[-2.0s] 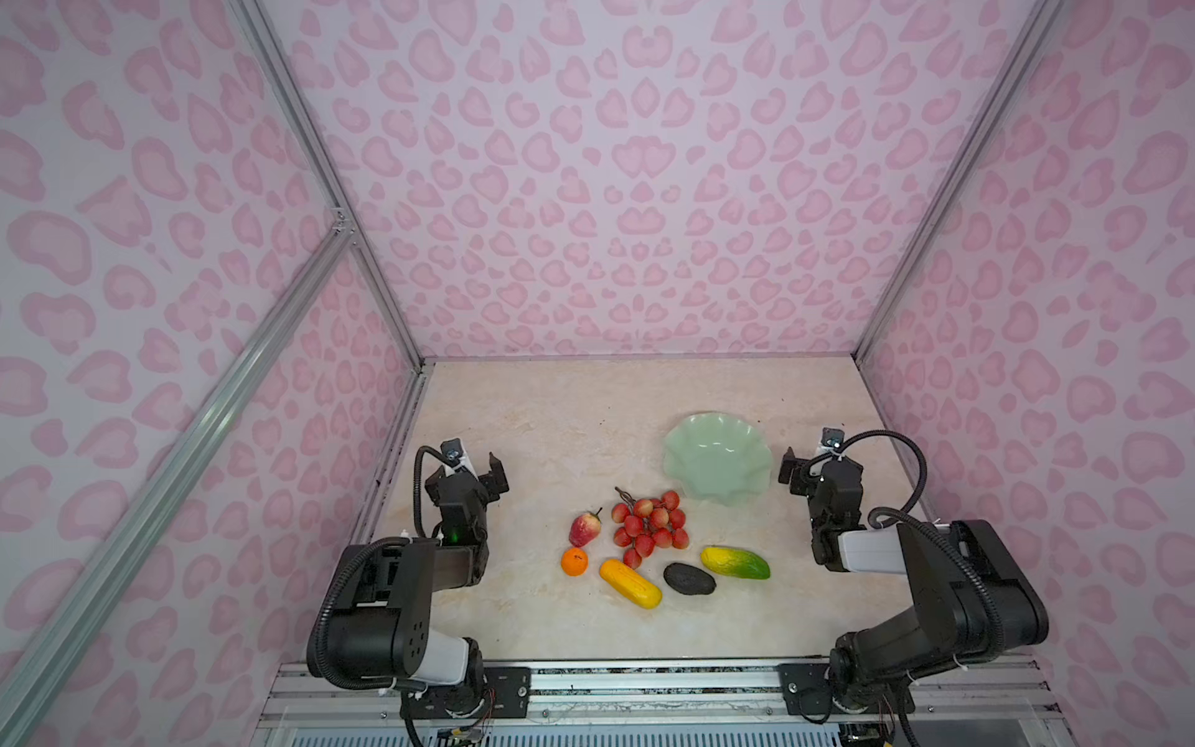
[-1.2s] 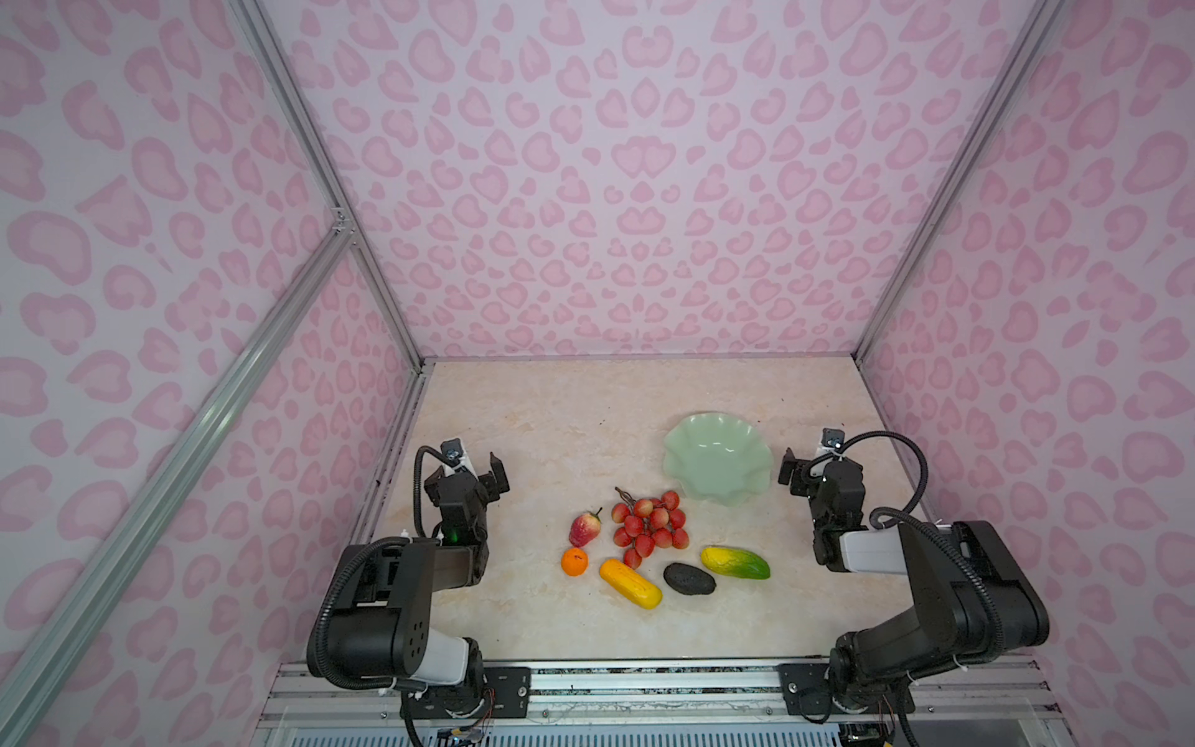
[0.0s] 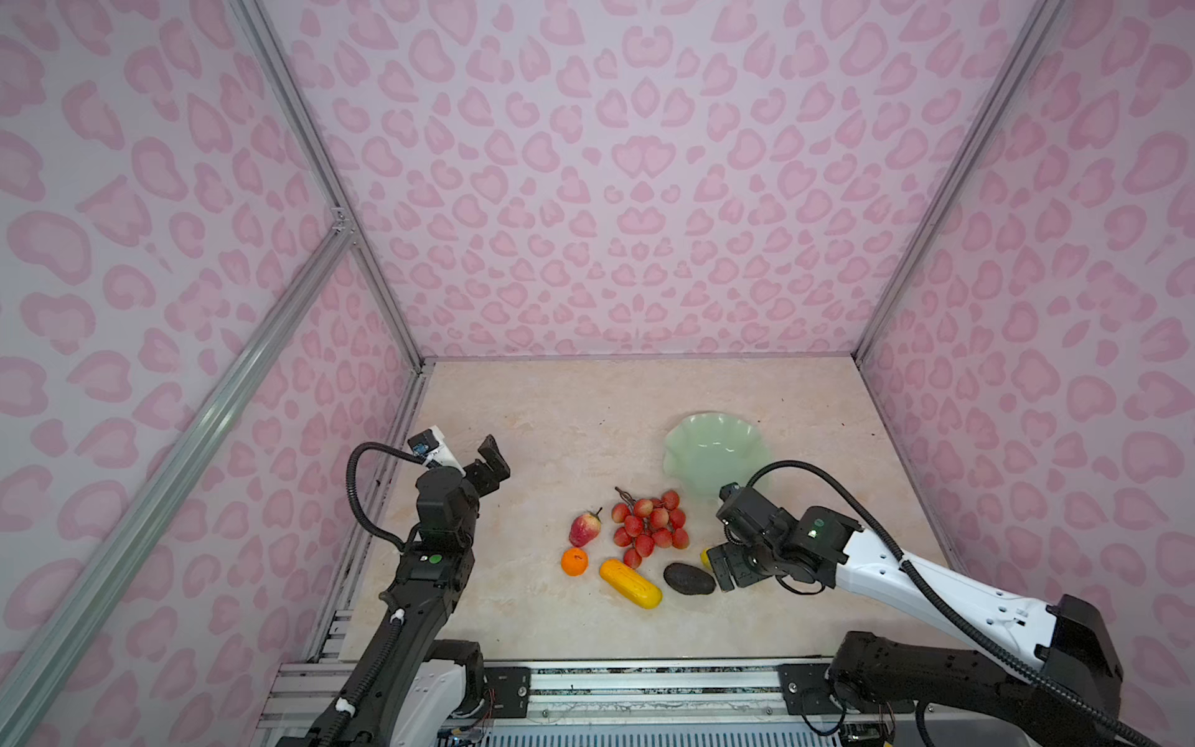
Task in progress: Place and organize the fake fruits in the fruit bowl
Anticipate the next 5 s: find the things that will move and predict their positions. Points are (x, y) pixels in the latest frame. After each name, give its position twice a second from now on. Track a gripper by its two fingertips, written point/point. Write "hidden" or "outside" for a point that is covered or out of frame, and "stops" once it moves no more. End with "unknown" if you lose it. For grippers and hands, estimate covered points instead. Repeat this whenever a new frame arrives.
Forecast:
green-yellow mango: (736, 562) (736, 562) (743, 568) (733, 526) (714, 462) (705, 457) stops
red-yellow pear: (584, 529) (584, 529) (584, 529) (584, 529) (584, 529) (584, 529) (584, 529) (584, 529) hidden hidden (605, 478)
robot's left gripper: (447, 458)/(491, 438) (446, 464)/(491, 444) (444, 466)/(489, 445) (445, 473)/(489, 452) (447, 482)/(490, 460) (463, 490)/(502, 472) (505, 497)/(540, 485) (561, 510)/(597, 510) (570, 522)/(605, 523) (580, 515)/(600, 516) (637, 439)/(656, 444)
robot's right gripper: (715, 567)/(764, 549) (717, 571)/(765, 556) (721, 557)/(756, 547) (724, 538)/(742, 534) (710, 454)/(729, 452) (694, 448)/(710, 447) (686, 438)/(719, 438) (713, 411)/(757, 414) (724, 415)/(768, 419) (726, 417)/(769, 421) (734, 416)/(777, 423)

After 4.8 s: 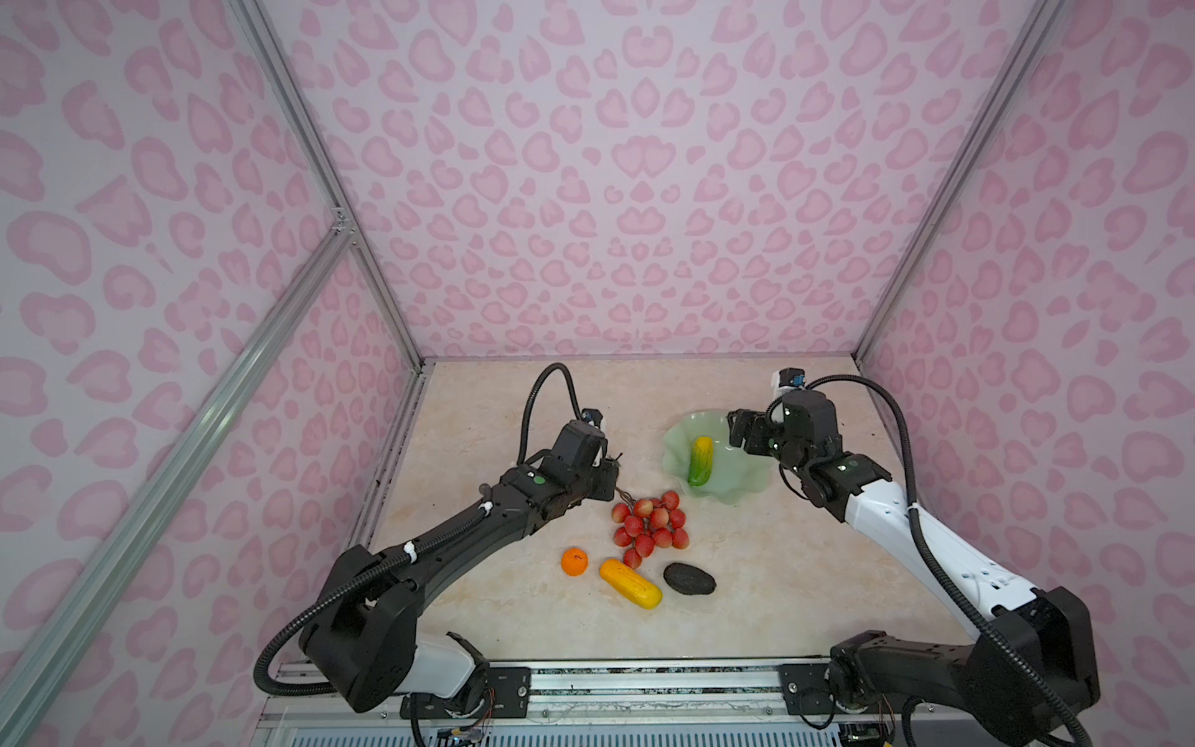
red-yellow pear: (605, 478) hidden (685, 454) (688, 462) stops
dark avocado: (689, 579) (689, 579) (689, 579) (689, 579) (689, 579) (687, 579) (705, 539) (738, 467) (737, 450) stops
small orange: (573, 560) (573, 560) (573, 560) (573, 560) (573, 560) (573, 560) (573, 560) (573, 560) (573, 560) hidden (588, 527)
robot's left gripper: (597, 469)/(618, 472) (665, 430)/(684, 435) (678, 444)/(701, 448) (681, 428)/(709, 433) (622, 380)/(658, 382) (553, 467)/(590, 464) (531, 520)/(567, 512) (548, 540)/(581, 535) (555, 556)/(588, 553) (557, 561)/(588, 559) (576, 538)/(594, 537)
robot's right gripper: (730, 415)/(773, 421) (733, 431)/(774, 437) (731, 451)/(771, 458) (713, 488)/(751, 485) (677, 568)/(709, 543) (675, 589)/(698, 568) (672, 557)/(686, 545) (732, 454)/(749, 456) (730, 451)/(746, 452) (720, 425)/(751, 427) (733, 433)/(770, 436)

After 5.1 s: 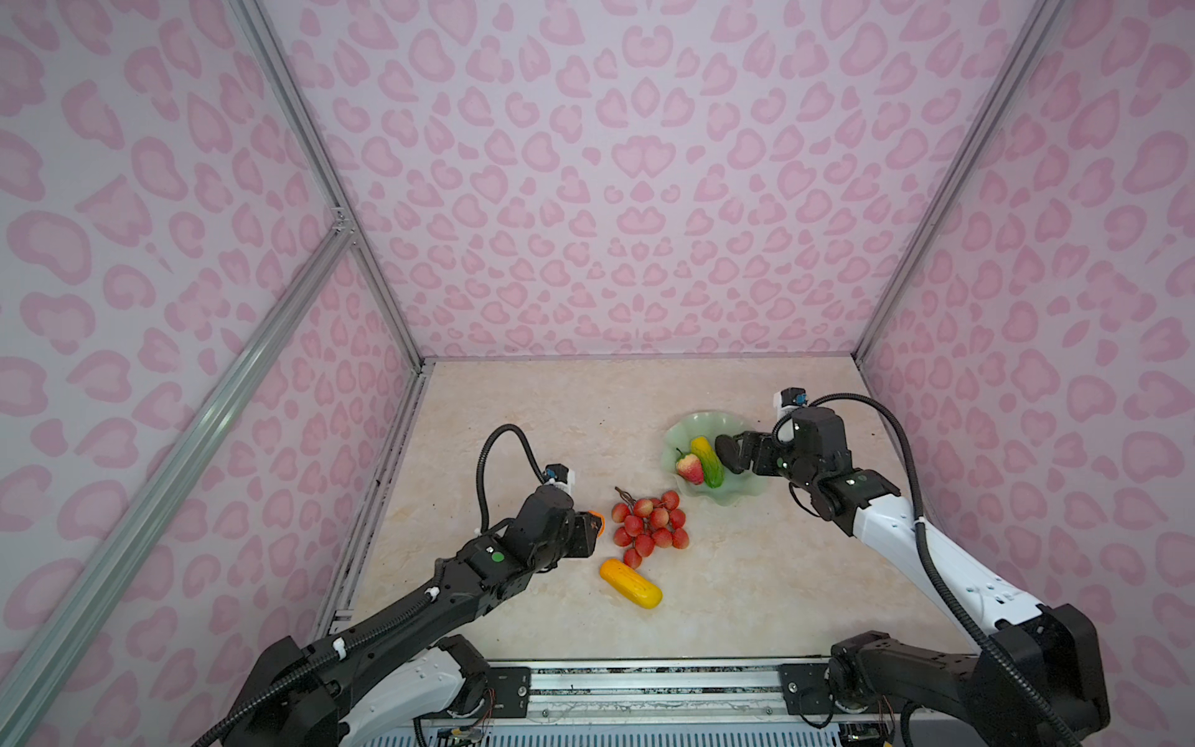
small orange: (588, 527) hidden hidden hidden (685, 443) stops
long yellow fruit: (631, 583) (631, 583) (631, 583) (631, 583) (631, 583) (631, 583) (629, 584) (648, 559) (709, 476) (732, 458) (733, 460)
robot's left gripper: (581, 522)/(600, 521) (646, 441)/(664, 446) (678, 431)/(695, 436) (674, 432)/(699, 439) (644, 388)/(676, 396) (529, 440)/(572, 435) (481, 475)/(525, 460) (478, 488)/(521, 471) (482, 489)/(525, 472) (491, 490)/(534, 473) (534, 482)/(572, 470)
robot's right gripper: (734, 439)/(775, 443) (748, 436)/(793, 441) (754, 440)/(801, 444) (754, 441)/(801, 444) (699, 484)/(737, 472) (644, 587)/(670, 555) (632, 609)/(649, 581) (626, 583)/(634, 570) (699, 480)/(712, 476) (722, 470)/(736, 469) (724, 446)/(755, 446)

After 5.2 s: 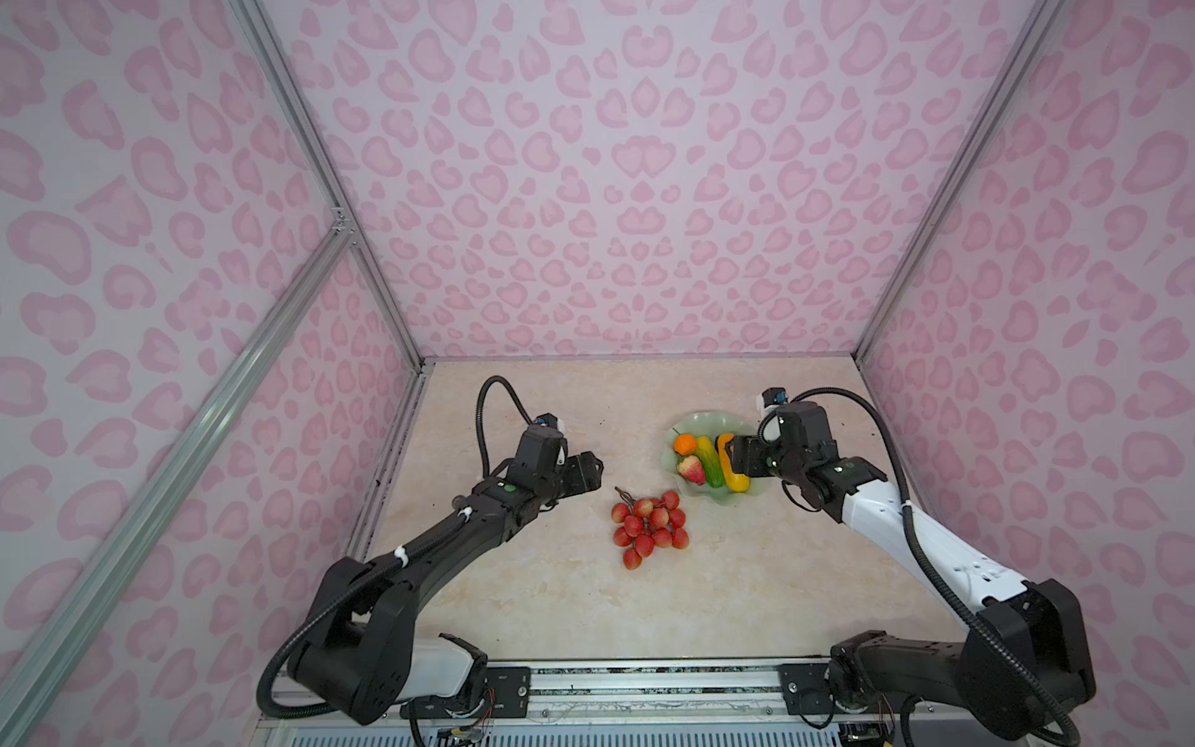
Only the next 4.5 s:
bunch of red lychees: (648, 525) (651, 532) (650, 541) (636, 544) (649, 516) (691, 480) (709, 466) stops
robot's left gripper: (569, 474)/(603, 466) (621, 504)/(650, 502) (640, 504)/(655, 503) (644, 501)/(647, 501) (656, 468)/(659, 468) (710, 427)/(712, 428) (727, 419)/(729, 420) (703, 414)/(741, 420) (665, 401)/(706, 414) (584, 371)/(635, 384)
robot's right gripper: (726, 447)/(763, 446) (733, 451)/(773, 450) (735, 452)/(775, 452) (734, 450)/(774, 450) (735, 449)/(777, 449) (768, 445)/(815, 446) (771, 449)/(819, 452) (769, 449)/(817, 452) stops

